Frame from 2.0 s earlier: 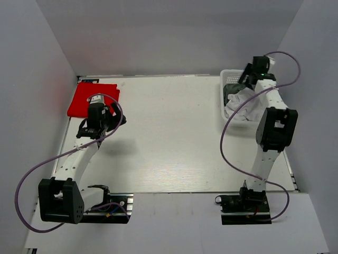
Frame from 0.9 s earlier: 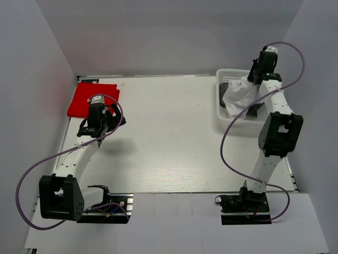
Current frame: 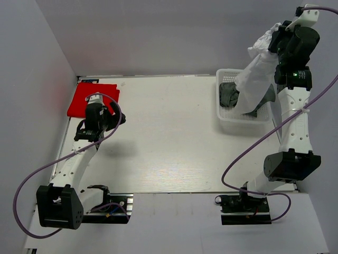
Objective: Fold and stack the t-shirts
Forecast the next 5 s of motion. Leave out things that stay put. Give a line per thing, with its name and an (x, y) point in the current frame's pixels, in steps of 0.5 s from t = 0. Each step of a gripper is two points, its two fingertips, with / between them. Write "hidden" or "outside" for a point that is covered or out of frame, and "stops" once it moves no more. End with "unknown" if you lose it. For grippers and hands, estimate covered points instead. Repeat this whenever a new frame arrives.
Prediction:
white t-shirt: (257, 72) (255, 75) (245, 58) (181, 97) (169, 137) (168, 140) (167, 139) (164, 135) (160, 109) (158, 122) (161, 139)
robot's left gripper: (109, 122)/(124, 116) (109, 122)/(124, 116) (110, 123)/(125, 117) (111, 124)/(126, 117) (118, 132)/(131, 125) (125, 153)/(136, 146) (138, 147)/(138, 147) (136, 124)/(136, 124) (96, 98)/(96, 98) (84, 99)/(84, 99) (103, 119)/(117, 110)
robot's right gripper: (276, 33)/(277, 33) (271, 38)/(273, 38) (247, 25)/(248, 25) (179, 61)/(186, 56) (186, 101)/(199, 98) (186, 115)/(201, 113) (187, 114)/(197, 112) (196, 104)/(196, 104) (228, 71)/(228, 71) (227, 80)/(227, 80) (195, 116)/(211, 115)

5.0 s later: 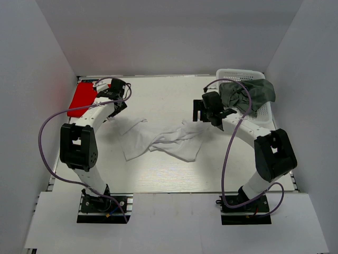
white t-shirt: (161, 139) (161, 139) (161, 139) (164, 137) (151, 132) (128, 140) (124, 145) (125, 145) (144, 136) (176, 115) (164, 145)
robot's left gripper: (103, 119)/(117, 110) (116, 150)/(130, 141) (128, 160)/(137, 154) (133, 153)/(133, 153) (115, 99)/(115, 99) (99, 95)/(99, 95) (107, 114)/(107, 114) (103, 115)/(103, 115) (101, 115)/(101, 115) (80, 111)/(80, 111) (99, 98)/(99, 98)
robot's right gripper: (195, 116)/(211, 115) (188, 114)/(203, 110) (177, 115)/(189, 112) (186, 116)/(186, 116) (212, 76)/(212, 76) (211, 79)/(211, 79) (167, 133)/(174, 129) (164, 132)/(164, 132) (193, 102)/(193, 102) (254, 88)/(254, 88) (220, 93)/(220, 93)

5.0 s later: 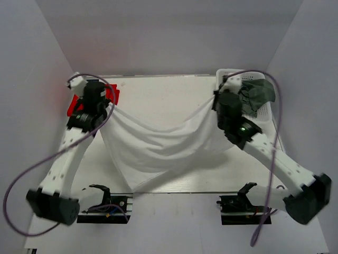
white t-shirt: (164, 146) (158, 136) (157, 135) (157, 135) (157, 135) (158, 134) (159, 132) (163, 126) (169, 118) (174, 120) (180, 131)
robot's left gripper: (99, 98)/(99, 98) (95, 116)/(108, 106) (125, 139)/(139, 132) (132, 175)/(145, 168) (136, 180)/(141, 178) (139, 173)/(139, 173) (136, 161)/(136, 161) (127, 141)/(127, 141) (105, 94)/(105, 94) (53, 80)/(53, 80) (94, 73)/(94, 73)
robot's right gripper: (220, 93)/(220, 93) (191, 107)/(207, 106) (199, 117)/(215, 119) (207, 119)/(223, 123) (214, 124)/(229, 130) (216, 139)/(232, 144) (221, 141)/(221, 141) (222, 120)/(222, 120) (240, 83)/(240, 83) (309, 49)/(309, 49) (265, 36)/(265, 36)

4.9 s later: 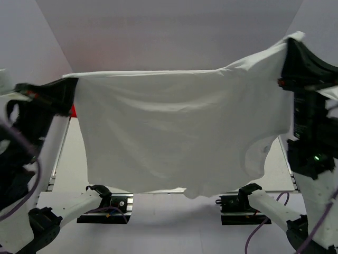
white t-shirt: (182, 129) (167, 143) (162, 137) (162, 133) stops
robot's left gripper: (77, 73)/(77, 73) (120, 103)/(120, 103) (116, 104)/(116, 104) (109, 104)/(109, 104) (105, 117)/(113, 114) (105, 109)/(120, 101) (118, 116)/(132, 110) (116, 118)/(129, 112) (108, 110)/(122, 102) (103, 168)/(115, 154) (108, 164)/(111, 159)
robot's right gripper: (291, 34)/(291, 34) (211, 78)/(211, 78) (203, 82)/(203, 82) (208, 93)/(208, 93) (201, 121)/(207, 120) (187, 103)/(202, 102) (180, 107)/(193, 108) (187, 104)/(200, 106) (183, 99)/(197, 97) (195, 127)/(211, 126) (197, 150)/(212, 148)

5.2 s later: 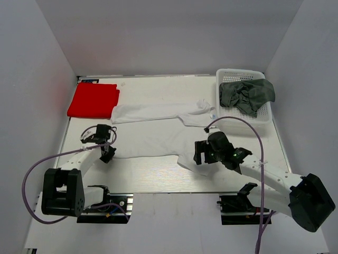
white t-shirt: (163, 134) (163, 134) (163, 134) (163, 133) (163, 133) (163, 128) (164, 121) (165, 119) (165, 119) (161, 127) (164, 143)
robot's left gripper: (110, 158)/(110, 158) (111, 156)/(111, 156) (107, 162)/(111, 157) (104, 161)/(110, 153) (109, 155)/(109, 155) (108, 139)/(108, 139) (108, 122)/(108, 122) (103, 116)/(113, 104) (120, 109)/(132, 99) (122, 139)/(135, 130) (148, 171)/(161, 167)
robot's right gripper: (194, 158)/(209, 155) (194, 172)/(206, 168) (200, 166)/(200, 166) (200, 167)/(200, 167) (200, 163)/(200, 163) (203, 137)/(203, 137) (202, 108)/(202, 108) (189, 100)/(203, 99) (189, 118)/(204, 118) (187, 121)/(201, 121) (169, 103)/(181, 100)

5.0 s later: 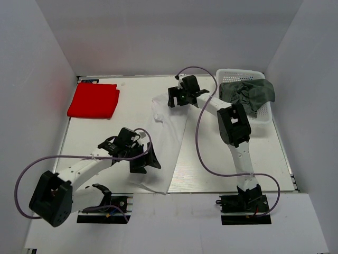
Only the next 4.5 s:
white t-shirt: (164, 143) (164, 143) (165, 141) (172, 124) (172, 124) (172, 124) (172, 124) (172, 116) (171, 110) (171, 107)
robot's left gripper: (147, 172)/(160, 167) (136, 151)/(152, 146) (128, 146)/(143, 139) (132, 156)/(148, 151) (146, 164)/(158, 162) (155, 171)/(156, 171) (156, 171)/(156, 171) (158, 152)/(158, 152) (157, 122)/(157, 122) (156, 109)/(156, 109)
robot's right gripper: (169, 104)/(181, 101) (166, 109)/(179, 105) (169, 128)/(183, 125) (173, 112)/(186, 110) (178, 132)/(192, 129) (183, 165)/(196, 163) (191, 168)/(191, 168) (190, 152)/(190, 152) (187, 120)/(187, 120) (187, 107)/(187, 107)

